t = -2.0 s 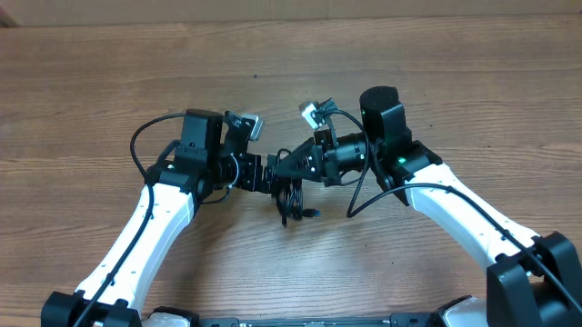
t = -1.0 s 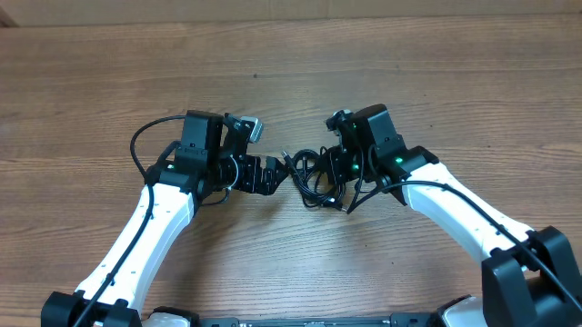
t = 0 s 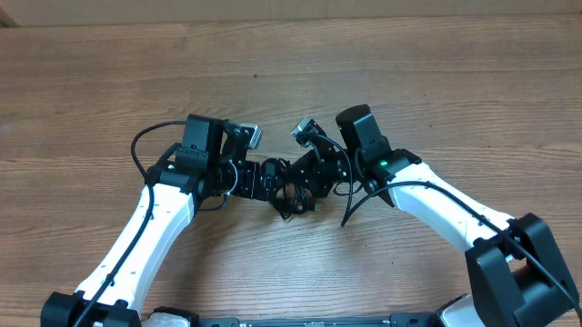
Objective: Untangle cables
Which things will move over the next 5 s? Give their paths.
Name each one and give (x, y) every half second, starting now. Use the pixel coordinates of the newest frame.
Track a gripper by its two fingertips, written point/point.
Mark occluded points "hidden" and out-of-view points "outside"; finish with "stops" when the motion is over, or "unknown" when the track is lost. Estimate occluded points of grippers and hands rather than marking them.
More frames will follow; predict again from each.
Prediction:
black cable bundle: (291, 189) (290, 190) (296, 193) (305, 197) (312, 200) (312, 199) (313, 198) (314, 198) (314, 199) (307, 197) (299, 195)
robot's left gripper: (249, 173)/(284, 179) (249, 177)/(284, 181) (249, 169)/(278, 175) (240, 167)/(270, 174) (232, 170)/(264, 176) stops
robot's right gripper: (283, 176)/(283, 176) (282, 179)/(282, 179) (289, 176)/(289, 176) (285, 178)/(285, 178) (289, 168)/(289, 168) (298, 179)/(318, 177) (295, 179)/(321, 182) (303, 177)/(333, 185) (290, 181)/(319, 186) (304, 187)/(304, 187) (287, 185)/(287, 185)

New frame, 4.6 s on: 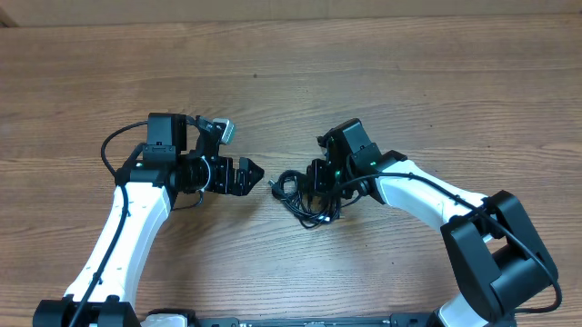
black cable bundle: (306, 197) (297, 194) (289, 192) (285, 191) (284, 192) (280, 193) (280, 197) (281, 202) (282, 207) stops
robot's left gripper: (228, 167)/(262, 173) (228, 170)/(262, 176) (229, 171)/(262, 176) (229, 171)/(262, 176) (229, 171)/(262, 176) (246, 164)/(273, 172) (239, 150)/(270, 157) (230, 158)/(262, 160) (228, 161)/(255, 161) (226, 164)/(257, 163) (223, 164)/(259, 163)
robot's right gripper: (302, 188)/(302, 188) (280, 183)/(280, 183) (268, 191)/(268, 191) (270, 198)/(270, 198) (270, 202)/(270, 202) (268, 195)/(268, 195) (266, 199)/(266, 199) (266, 199)/(266, 199) (266, 206)/(263, 192) (268, 196)/(293, 196) (277, 189)/(308, 191)

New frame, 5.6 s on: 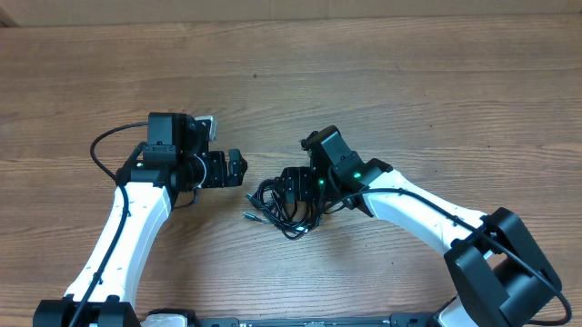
black cable bundle: (286, 207) (286, 207) (284, 209) (283, 211) (286, 206) (289, 202) (308, 210) (305, 220) (286, 227) (274, 228) (271, 226)
robot's left gripper: (205, 169)/(244, 166) (200, 169)/(240, 167) (200, 169)/(240, 167) (200, 169)/(240, 167) (200, 169)/(240, 167) (200, 169)/(240, 167) (200, 169)/(240, 167) (200, 169)/(240, 167) (204, 169)/(243, 165) (245, 172)/(273, 181) (257, 168)/(278, 189)
robot's right gripper: (280, 188)/(310, 188) (282, 178)/(309, 179) (276, 188)/(292, 188) (283, 189)/(283, 189) (285, 177)/(285, 177) (288, 173)/(288, 173) (317, 193)/(317, 193) (300, 212)/(300, 212) (276, 214)/(276, 213) (273, 202)/(273, 202) (266, 195)/(266, 195)

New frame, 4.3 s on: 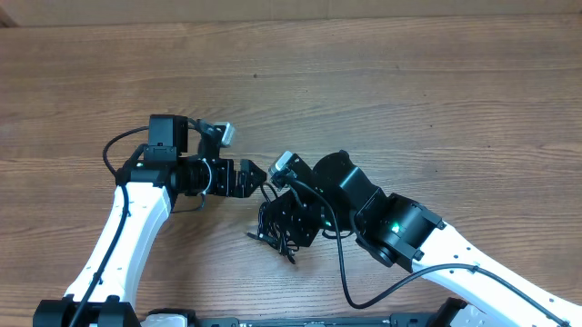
black cable bundle: (276, 229) (272, 227) (269, 225) (266, 223) (283, 227) (296, 223) (298, 223) (298, 223) (295, 224) (292, 225) (289, 210)
robot's left gripper: (234, 173)/(266, 177) (253, 176)/(276, 192) (259, 154)/(279, 179) (209, 161)/(247, 170) (194, 168)/(235, 170) (197, 174)/(237, 176) (200, 180)/(240, 177) stops
robot's right gripper: (268, 210)/(268, 210) (272, 188)/(272, 188) (265, 203)/(265, 203) (264, 205)/(264, 205) (273, 206)/(275, 203) (282, 215)/(311, 190) (293, 229)/(324, 207) (286, 263)/(307, 235) (288, 259)/(303, 239) (292, 248)/(292, 248) (282, 233)/(282, 233)

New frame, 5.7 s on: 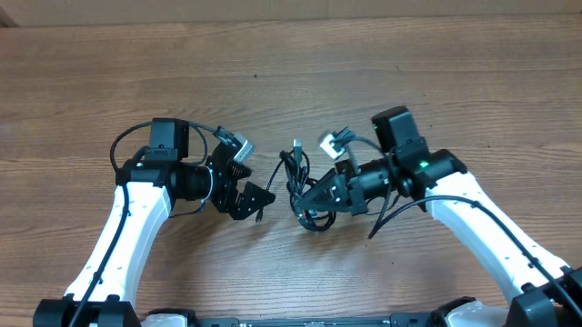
black cable bundle: (302, 188) (311, 187) (307, 195) (300, 210) (298, 220) (287, 220) (281, 212) (281, 208) (284, 200) (295, 190) (278, 181)
robot's left gripper: (251, 174)/(273, 197) (254, 161)/(275, 190) (272, 150)/(280, 192) (290, 171)/(291, 188) (286, 196)/(286, 196) (268, 206)/(268, 206) (261, 202)/(262, 202) (264, 201)/(264, 201) (265, 193)/(265, 193) (280, 177)/(280, 177) (257, 166)/(257, 166)
robot's right gripper: (302, 204)/(302, 204) (313, 197)/(313, 197) (310, 204)/(310, 204) (300, 217)/(300, 217) (298, 215)/(296, 212) (293, 199)/(311, 190) (293, 206)/(311, 189) (280, 201)/(298, 185) (299, 193)/(321, 187) (314, 200)/(336, 196) (314, 201)/(336, 197)

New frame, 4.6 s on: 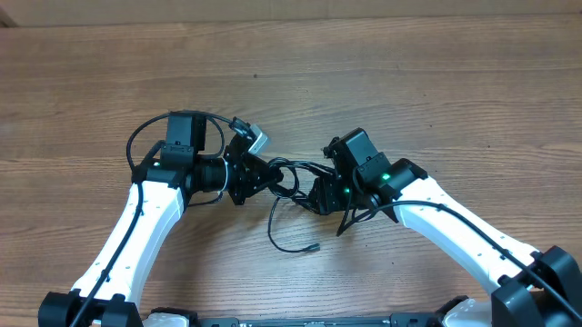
black cable bundle: (297, 188) (273, 180) (264, 180) (264, 175) (265, 175) (266, 177) (265, 178) (258, 171) (256, 164) (265, 160) (274, 157)
robot's left gripper: (281, 175)/(281, 175) (249, 164)/(249, 164) (237, 167)/(237, 167) (227, 170)/(227, 170) (227, 171)/(227, 171) (243, 178)/(243, 178) (245, 177)/(246, 177) (228, 173)/(228, 173) (238, 173)/(238, 173) (250, 164)/(251, 164) (267, 169)/(267, 169)
robot's right gripper: (314, 200)/(336, 197) (314, 201)/(336, 197) (314, 199)/(337, 196) (308, 199)/(340, 193) (295, 194)/(326, 188) (280, 198)/(303, 183) (276, 202)/(298, 186) (276, 199)/(302, 190) (262, 186)/(283, 188) (264, 180)/(281, 190) (267, 176)/(280, 185)

